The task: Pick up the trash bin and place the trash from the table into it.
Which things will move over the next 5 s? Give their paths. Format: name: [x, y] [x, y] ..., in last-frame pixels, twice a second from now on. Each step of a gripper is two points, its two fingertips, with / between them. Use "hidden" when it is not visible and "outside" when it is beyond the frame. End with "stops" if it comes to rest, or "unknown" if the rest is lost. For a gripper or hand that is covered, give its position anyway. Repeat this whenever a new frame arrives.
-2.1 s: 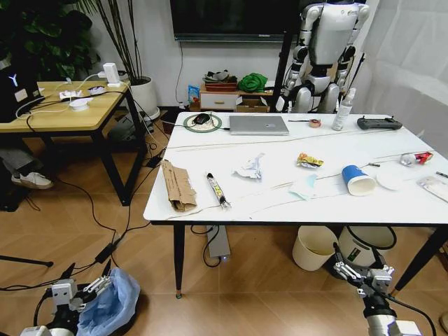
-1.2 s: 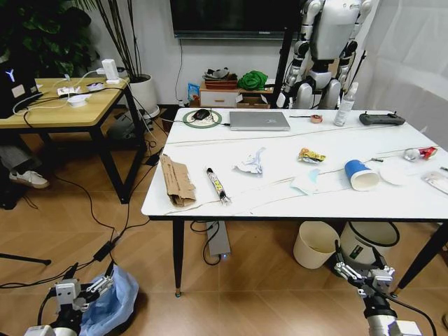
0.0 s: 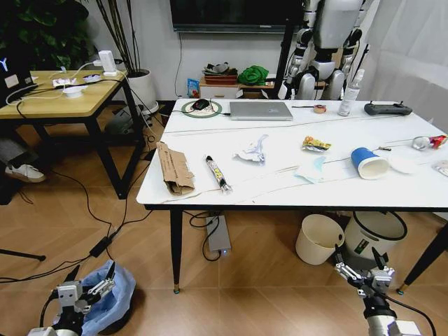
trash bin with blue liner: [98, 300] [95, 298] [92, 296] [90, 295] [87, 293] [84, 291] [82, 289] [79, 288] stops
brown cardboard piece: [175, 169] [174, 164] [173, 158] [172, 153] [171, 146] [169, 140] [168, 134] [167, 127] [166, 120] stops
long black snack wrapper: [218, 174] [218, 169] [218, 163] [218, 158] [218, 153] [218, 146] [218, 139] [217, 133] [217, 127] stops
crumpled white paper: [253, 151] [254, 146] [254, 141] [255, 135] [255, 129] [256, 123] [257, 117] [258, 111] [259, 105] stops
robot's left gripper: [80, 268]/[112, 264] [81, 268]/[113, 265] [81, 269]/[113, 266] [81, 270]/[112, 266] [80, 270]/[112, 266] [80, 270]/[112, 266] [82, 270]/[113, 266] [82, 271]/[114, 267] [81, 272]/[113, 268] [35, 284]/[70, 276] [8, 295]/[42, 280]
robot's right gripper: [371, 249]/[339, 248] [369, 250]/[337, 248] [368, 250]/[337, 249] [369, 250]/[337, 249] [369, 251]/[337, 249] [368, 251]/[337, 249] [367, 250]/[336, 249] [366, 251]/[335, 249] [366, 251]/[335, 249] [359, 246]/[330, 244] [356, 250]/[328, 248]

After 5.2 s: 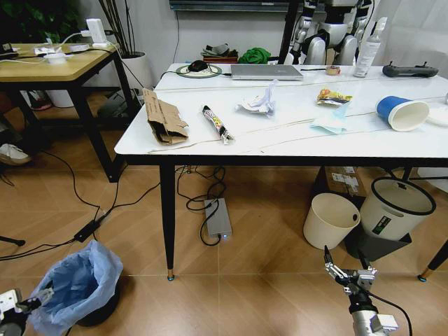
trash bin with blue liner: [76, 286] [77, 286] [78, 286] [80, 287] [81, 288] [131, 286] [173, 286] [185, 289] [194, 292] [192, 297] [182, 302]
brown cardboard piece: [165, 118] [166, 118] [166, 118] [166, 118] [166, 118] [166, 119] [166, 121] [167, 129] [170, 136] [172, 143] [176, 148]
long black snack wrapper: [217, 124] [218, 124] [218, 124] [218, 124] [218, 125] [217, 126] [217, 128] [218, 136] [219, 143] [220, 149] [222, 154]
crumpled white paper: [260, 102] [260, 102] [260, 102] [260, 102] [260, 102] [259, 103] [259, 106] [258, 113] [257, 120] [258, 127] [260, 132]
robot's left gripper: [18, 298]/[50, 283] [22, 308]/[53, 293] [30, 303]/[55, 291] [39, 298]/[48, 293] [47, 295]/[47, 295] [93, 286]/[93, 286] [135, 270]/[135, 270] [145, 274]/[145, 274] [160, 276]/[160, 276] [157, 281]/[157, 281] [146, 288]/[146, 288]
robot's right gripper: [356, 251]/[328, 249] [356, 251]/[328, 249] [355, 250]/[327, 248] [357, 249]/[328, 247] [357, 249]/[329, 247] [357, 246]/[328, 244] [360, 249]/[330, 248] [366, 256]/[335, 255] stops

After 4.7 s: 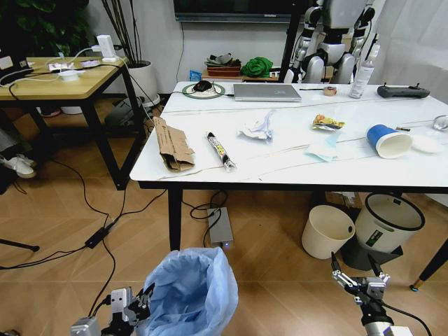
brown cardboard piece: [174, 145] [178, 150] [181, 157] [185, 161] [188, 166] [194, 171] [211, 174] [217, 175] [217, 177] [217, 181] [217, 185]
long black snack wrapper: [221, 151] [223, 157] [225, 163] [228, 168] [230, 173] [235, 178] [250, 183] [255, 185] [255, 186] [254, 190] [254, 195]
crumpled white paper: [258, 129] [261, 135] [262, 141] [264, 147] [266, 152] [271, 158] [286, 164] [293, 167] [292, 169] [290, 173] [289, 178]
robot's right gripper: [366, 256]/[335, 255] [363, 255]/[333, 254] [363, 255]/[332, 254] [367, 254]/[336, 253] [371, 255]/[339, 254] [371, 255]/[339, 254] [370, 255]/[338, 253] [370, 255]/[338, 253] [370, 255]/[338, 253] [386, 259]/[352, 255] [397, 258]/[361, 253]

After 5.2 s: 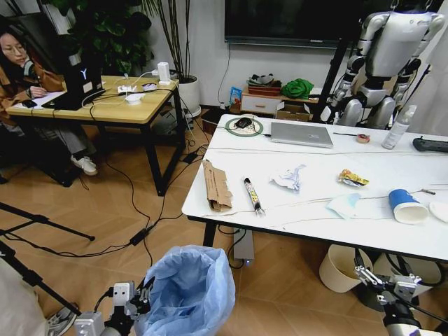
trash bin with blue liner: [186, 295] [186, 295] [185, 296] [183, 296] [183, 296] [175, 294] [161, 290] [156, 288] [148, 286] [138, 285] [136, 283]
brown cardboard piece: [217, 186] [217, 190] [217, 194] [217, 195] [209, 196] [202, 196] stops
long black snack wrapper: [253, 196] [253, 200] [252, 203] [252, 204] [245, 204] [238, 203] stops
crumpled white paper: [288, 179] [287, 183] [286, 186] [285, 188] [277, 186] [270, 184] stops
robot's left gripper: [152, 280]/[152, 280] [153, 279]/[153, 279] [153, 279]/[153, 279] [151, 280]/[151, 280] [151, 279]/[151, 279] [148, 278]/[149, 278] [122, 275]/[122, 275] [123, 276]/[123, 276] [110, 275]/[110, 275] [101, 275]/[101, 275] [98, 272]/[98, 272]
robot's right gripper: [396, 257]/[360, 252] [394, 255]/[359, 250] [393, 253]/[357, 249] [390, 253]/[355, 249] [389, 252]/[354, 248] [387, 247]/[353, 243] [332, 205]/[304, 206] [285, 207]/[260, 210] [241, 196]/[217, 200] [210, 197]/[185, 203] [207, 201]/[184, 209]

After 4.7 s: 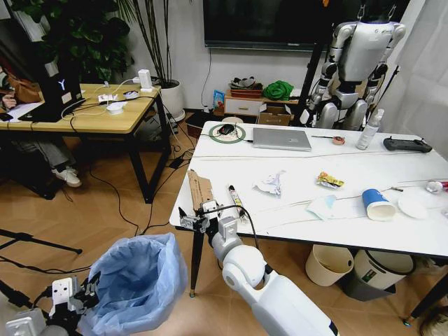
trash bin with blue liner: [135, 284] [137, 283] [139, 282] [145, 280] [149, 277] [148, 273] [147, 270] [149, 271] [155, 273] [159, 273] [159, 272]
brown cardboard piece: [202, 196] [201, 196] [198, 195] [184, 186] [166, 192] [144, 222] [130, 240] [140, 261] [150, 275] stops
robot's left gripper: [98, 274]/[98, 274] [99, 271]/[99, 271] [101, 271]/[101, 271] [109, 269]/[109, 269] [113, 263]/[113, 263] [111, 259]/[111, 259] [111, 258]/[111, 258] [112, 258]/[113, 258] [118, 260]/[118, 260] stops
robot's right gripper: [207, 201]/[182, 209] [208, 201]/[190, 207] [202, 206]/[197, 207] [209, 198]/[209, 198] [165, 214]/[165, 215] [155, 259]/[155, 260] [155, 256]/[152, 258] [162, 248]/[146, 262] [216, 204]/[191, 211] [258, 204]/[234, 210] [250, 213]/[230, 218]

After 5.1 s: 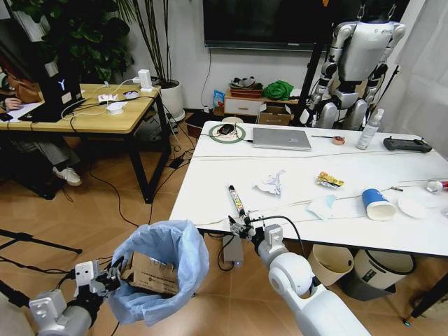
long black snack wrapper: [238, 203] [232, 204] [207, 205] [176, 208] [143, 223] [140, 227] [151, 252] [154, 260] stops
robot's right gripper: [248, 214]/[231, 218] [240, 216]/[236, 217] [239, 212]/[239, 212] [200, 213]/[200, 213] [163, 253]/[163, 253] [158, 251]/[158, 251] [168, 246]/[159, 254] [202, 201]/[178, 213] [276, 178]/[252, 178] [288, 180]/[266, 179] [283, 180]/[273, 180]

